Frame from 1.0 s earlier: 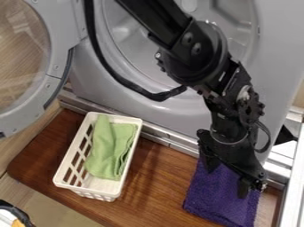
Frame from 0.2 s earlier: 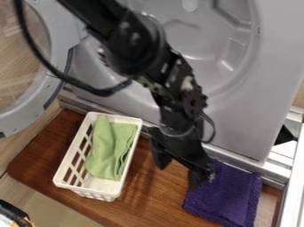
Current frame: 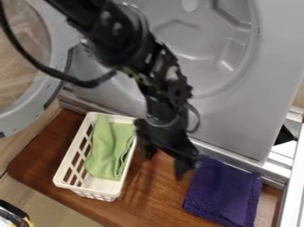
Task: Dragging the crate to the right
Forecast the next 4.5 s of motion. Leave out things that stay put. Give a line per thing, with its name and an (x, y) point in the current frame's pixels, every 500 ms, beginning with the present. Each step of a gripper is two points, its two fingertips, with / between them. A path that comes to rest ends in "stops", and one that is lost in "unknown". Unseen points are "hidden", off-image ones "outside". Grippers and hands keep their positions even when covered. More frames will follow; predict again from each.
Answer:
white plastic crate: (99, 156) (99, 156) (99, 156) (104, 157) (109, 158) (114, 159) (153, 156) (201, 168) (217, 182) (220, 185)
green cloth: (110, 148) (110, 148) (110, 148) (115, 149) (121, 149) (127, 149) (166, 144) (214, 156) (229, 174) (230, 177)
black robot gripper: (148, 160)/(179, 180) (119, 152)/(153, 168) (106, 159)/(139, 172) (116, 161)/(141, 171) (126, 162)/(144, 170) (135, 163)/(146, 169) (178, 164)/(189, 170) (226, 182)/(239, 188) (237, 198)/(256, 208) (230, 197)/(266, 218)

